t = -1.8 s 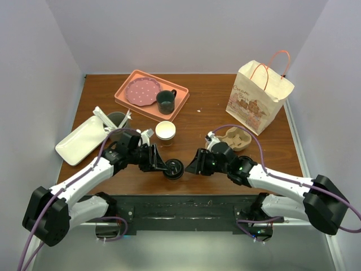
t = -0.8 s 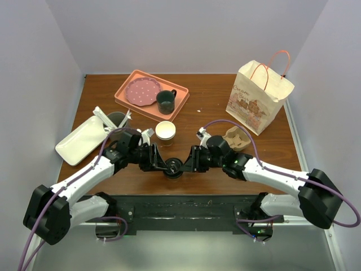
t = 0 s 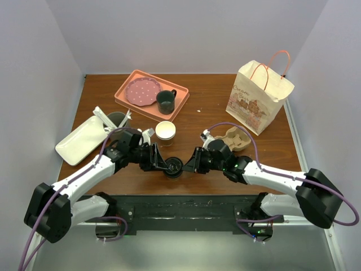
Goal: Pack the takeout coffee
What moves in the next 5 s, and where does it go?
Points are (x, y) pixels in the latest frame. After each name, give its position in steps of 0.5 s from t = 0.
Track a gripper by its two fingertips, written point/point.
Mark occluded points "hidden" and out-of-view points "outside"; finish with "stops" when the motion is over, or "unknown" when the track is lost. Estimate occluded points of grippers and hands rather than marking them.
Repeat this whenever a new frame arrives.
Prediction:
robot's left gripper: (161, 170)/(166, 168) (161, 169)/(166, 167) (162, 168)/(168, 167) (163, 168)/(168, 167) (163, 168)/(168, 167) (163, 168)/(168, 167) (163, 168)/(168, 167) (163, 168)/(168, 167) (162, 166)/(168, 164) (158, 160)/(167, 159) (137, 154)/(152, 154)
robot's right gripper: (183, 169)/(185, 169) (182, 168)/(185, 169) (186, 154)/(189, 154) (182, 157)/(185, 157) (182, 160)/(186, 159) (181, 158)/(185, 158) (181, 158)/(184, 158) (184, 162)/(186, 162) (183, 160)/(186, 160) (182, 146)/(191, 145) (162, 158)/(181, 152)

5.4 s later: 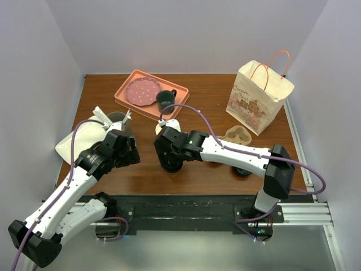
coffee cup with black lid: (172, 164) (188, 169) (203, 174) (220, 176) (223, 172) stops
paper bag with orange handles: (259, 97) (259, 97) (259, 97) (259, 97) (259, 97) (259, 97) (258, 97) (253, 95) (248, 93) (242, 92) (227, 98)
robot's left gripper: (121, 160)/(138, 157) (120, 161)/(137, 158) (120, 161)/(137, 158) (121, 161)/(138, 158) (122, 162)/(139, 159) (130, 155)/(149, 152) (142, 144)/(160, 144) (141, 139)/(159, 139) (140, 140)/(158, 140) (136, 133)/(154, 132) (136, 113)/(155, 110)
robot's right gripper: (164, 161)/(182, 155) (165, 164)/(180, 158) (185, 168)/(201, 163) (212, 172)/(229, 174) (216, 166)/(235, 170) (211, 141)/(233, 145) (248, 84)/(270, 89) (254, 73)/(267, 73) (256, 63)/(256, 63) (241, 58)/(241, 58) (221, 72)/(221, 72)

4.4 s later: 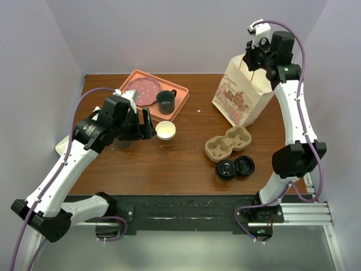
paper bag with orange handles: (244, 91) (228, 97) (216, 103) (216, 105) (216, 107) (216, 109) (217, 110) (212, 113) (207, 116) (202, 129) (194, 152)
robot's left gripper: (137, 134)/(155, 133) (136, 116)/(155, 114) (149, 101)/(167, 99) (171, 93)/(186, 91) (189, 97)/(199, 97) (195, 99)/(195, 99) (194, 101)/(194, 101) (193, 100)/(193, 100) (180, 95)/(180, 95) (180, 121)/(180, 121) (165, 136)/(165, 136)
robot's right gripper: (244, 58)/(244, 58) (224, 70)/(224, 70) (207, 99)/(208, 98) (209, 107)/(210, 104) (209, 117)/(211, 113) (223, 90)/(233, 87) (244, 103)/(256, 104) (245, 101)/(245, 101) (237, 101)/(237, 101) (230, 123)/(230, 123) (228, 125)/(236, 119)

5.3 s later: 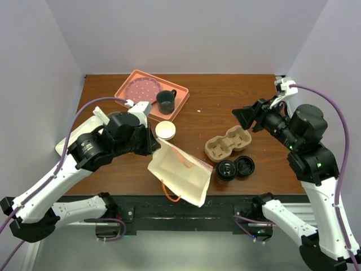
paper bag with orange handles: (181, 172) (181, 162) (179, 153) stops
robot's left gripper: (160, 145)/(160, 145) (151, 155)/(151, 155) (147, 144)/(147, 144) (143, 143)/(153, 141) (137, 143)/(155, 142) (131, 144)/(151, 143) (129, 146)/(149, 146) (129, 147)/(149, 146) (127, 148)/(148, 147) (125, 147)/(146, 148) (123, 148)/(144, 149)
robot's right gripper: (233, 110)/(242, 107) (230, 119)/(239, 118) (229, 124)/(238, 124) (228, 129)/(238, 129) (228, 137)/(238, 135) (226, 141)/(235, 140) (224, 142)/(233, 140) (225, 141)/(234, 140) (227, 131)/(235, 136) (229, 134)/(235, 141) (227, 138)/(233, 146)

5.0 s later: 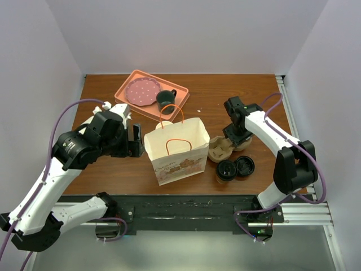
cardboard cup carrier: (229, 145) (229, 145) (229, 145) (230, 144) (231, 143) (230, 143) (230, 141) (234, 127) (232, 89) (215, 68) (192, 94)
robot's left gripper: (122, 148)/(143, 149) (121, 149)/(142, 150) (121, 149)/(142, 150) (121, 148)/(142, 149) (121, 148)/(143, 149) (121, 148)/(143, 149) (121, 148)/(142, 149) (120, 148)/(142, 149) (120, 148)/(142, 148) (120, 141)/(142, 141) (123, 141)/(143, 138)
robot's right gripper: (228, 138)/(234, 146) (228, 139)/(233, 146) (228, 140)/(233, 145) (230, 138)/(234, 143) (230, 138)/(234, 143) (229, 138)/(233, 143) (229, 136)/(233, 141) (233, 127)/(237, 131) (234, 82)/(241, 83) (210, 71)/(215, 65) (194, 100)/(194, 92)

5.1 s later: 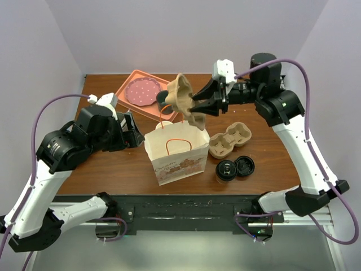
paper bag with orange handles: (178, 151) (179, 154) (179, 156) (178, 155) (176, 154) (177, 155) (178, 155) (181, 155) (182, 155) (183, 157) (182, 159)
cardboard cup carrier: (186, 102) (179, 121) (178, 124) (175, 120) (172, 115) (175, 120) (177, 134) (179, 144) (180, 148) (182, 151) (182, 158)
robot's left gripper: (123, 141)/(143, 138) (126, 148)/(144, 144) (128, 147)/(145, 143) (135, 144)/(149, 140) (136, 144)/(149, 141) (142, 143)/(145, 142) (146, 140)/(146, 140) (149, 139)/(149, 139) (150, 138)/(150, 138) stops
robot's right gripper: (191, 109)/(190, 100) (182, 130)/(181, 122) (179, 128)/(178, 120) (175, 123)/(174, 115) (174, 119)/(174, 111) (178, 126)/(177, 118) (180, 140)/(178, 133) (179, 148)/(177, 140) (179, 144)/(177, 136) (184, 149)/(182, 142) (181, 153)/(179, 146)

